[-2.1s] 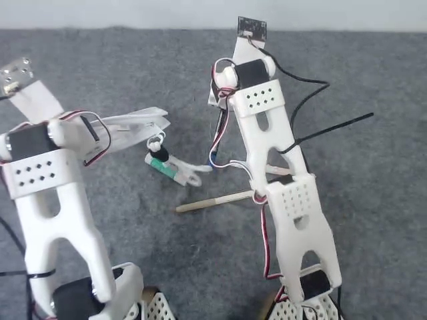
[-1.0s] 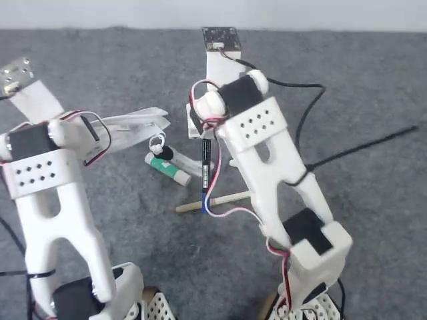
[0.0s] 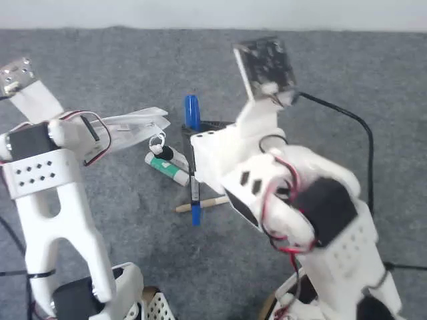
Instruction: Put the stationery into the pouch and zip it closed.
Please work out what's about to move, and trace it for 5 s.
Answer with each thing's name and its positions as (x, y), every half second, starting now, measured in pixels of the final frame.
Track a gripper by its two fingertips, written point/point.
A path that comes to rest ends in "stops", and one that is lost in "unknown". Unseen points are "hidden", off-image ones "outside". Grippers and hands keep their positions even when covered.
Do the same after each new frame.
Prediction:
black marker with blue caps: (193, 160) (177, 129) (165, 102) (152, 102) (137, 119) (125, 128) (113, 134) (102, 139) stops
right gripper: (184, 127)/(199, 123) (176, 103)/(197, 101) (165, 88)/(188, 85) (151, 95)/(171, 90) (135, 115)/(149, 107) (136, 121)/(150, 111) (149, 119)/(166, 106) (162, 116)/(183, 101) (196, 122)/(221, 109) (217, 141)/(242, 127) (226, 151)/(247, 140)

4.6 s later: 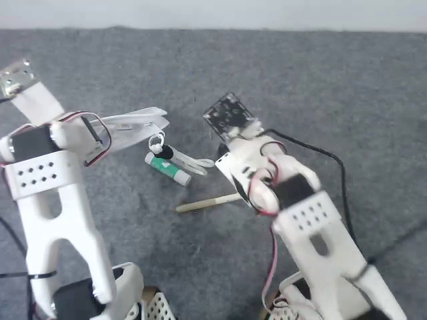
pastel pink and blue pen: hidden hidden hidden (266, 181) (259, 190) (252, 199) (241, 207) (214, 215) (191, 205) (171, 184) (153, 163)
right gripper: (221, 145)/(246, 131) (228, 153)/(247, 142) (234, 161)/(248, 153) (241, 169)/(250, 163) (234, 171)/(243, 165) (227, 174)/(236, 168) (215, 177)/(225, 171) (184, 184)/(195, 177) (166, 175)/(179, 166) (150, 153)/(164, 144) (134, 131)/(150, 124)

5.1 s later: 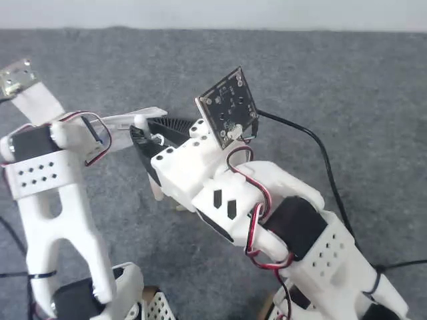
pastel pink and blue pen: (149, 159) (150, 145) (141, 120) (140, 119) (131, 124) (126, 125) (121, 127) (117, 127) (114, 127) stops
translucent white zipper pouch: (119, 132) (119, 132) (119, 132) (119, 132) (119, 132) (119, 132) (119, 132) (117, 132) (113, 132) stops
left gripper: (89, 133)/(92, 139) (89, 133)/(92, 139) (89, 133)/(92, 139) (89, 133)/(92, 139) (89, 133)/(92, 139) (89, 133)/(92, 139) (89, 133)/(92, 139) (87, 134)/(90, 139) (83, 134)/(86, 140) stops
right gripper: (131, 127)/(147, 120) (145, 122)/(163, 115) (143, 116)/(156, 105) (129, 109)/(142, 102) (127, 120)/(138, 113) (130, 122)/(146, 109) (134, 124)/(154, 106) (155, 134)/(178, 116) (190, 149)/(214, 134) (219, 163)/(244, 152) (227, 175)/(252, 168)

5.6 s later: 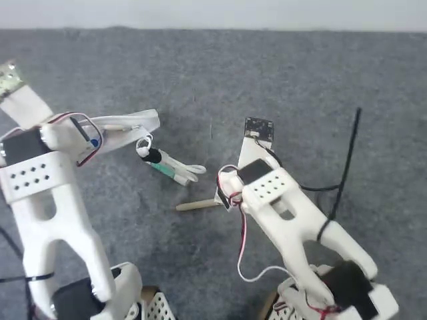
beige and white pen: (219, 201) (221, 204) (223, 207) (228, 210) (237, 214) (245, 215) (250, 209) (239, 176) (228, 142) (196, 125) (151, 120)
right gripper: (236, 189)/(260, 187) (241, 187)/(259, 188) (246, 185)/(258, 190) (250, 182)/(259, 188) (253, 177)/(262, 183) (258, 171)/(267, 175) (260, 161)/(270, 164) (250, 135)/(261, 135) (240, 109)/(253, 106) (206, 98)/(218, 93) (155, 99)/(166, 92)

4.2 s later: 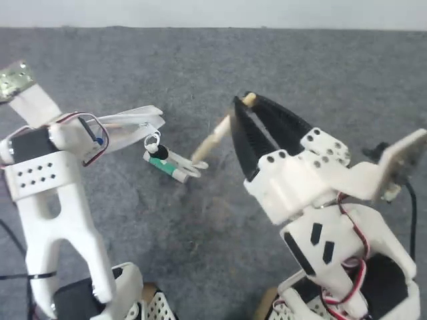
black marker with blue caps: (99, 141) (99, 141) (99, 141) (99, 141) (99, 141) (97, 142) (62, 150) (42, 156) stops
pastel pink and blue pen: (114, 126) (114, 126) (114, 126) (114, 126) (114, 126) (111, 127) (79, 132) (60, 136) stops
beige and white pen: (223, 129) (178, 123) (133, 117) (126, 124) (119, 130) (112, 133) (76, 139) (55, 143) stops
translucent white zipper pouch: (115, 131) (115, 131) (115, 131) (115, 131) (115, 131) (110, 132) (73, 138) (51, 139) stops
left gripper: (85, 134)/(89, 140) (85, 134)/(89, 140) (85, 134)/(89, 140) (85, 134)/(89, 140) (85, 134)/(89, 140) (81, 135)/(85, 141) (46, 143)/(50, 149) (25, 148)/(29, 153) stops
right gripper: (236, 98)/(250, 94) (185, 98)/(197, 93) (134, 99)/(145, 91) (125, 108)/(135, 102) (122, 118)/(136, 108) (127, 125)/(143, 110) (136, 141)/(148, 132) (142, 161)/(162, 148) (154, 171)/(173, 157) (161, 174)/(178, 161) (167, 177)/(183, 165)

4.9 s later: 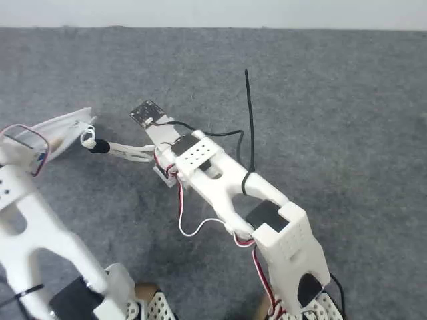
pastel pink and blue pen: (60, 136) (60, 136) (60, 136) (60, 136) (67, 133) (73, 130) (79, 128) stops
beige and white pen: (55, 143) (55, 143) (55, 143) (55, 143) (61, 140) (67, 137) stops
green and white glue stick: hidden hidden hidden (194, 192) (177, 172) (160, 153) (140, 134) (110, 120) (85, 111) (81, 123) (77, 133)
translucent white zipper pouch: (51, 139) (51, 139) (51, 139) (51, 139) (60, 135) (70, 132) (77, 129) stops
left gripper: (25, 148)/(29, 153) (25, 148)/(29, 153) (25, 148)/(29, 153) (25, 148)/(29, 153) (36, 144)/(40, 149) (46, 140)/(50, 145) (55, 137)/(59, 142) stops
right gripper: (166, 177)/(182, 165) (170, 179)/(184, 168) (174, 182)/(186, 172) (177, 185)/(187, 175) (162, 169)/(174, 158) (146, 153)/(160, 141) (127, 136)/(143, 123) (93, 118)/(113, 105) (67, 104)/(89, 91) (71, 112)/(93, 93) (77, 119)/(98, 97)

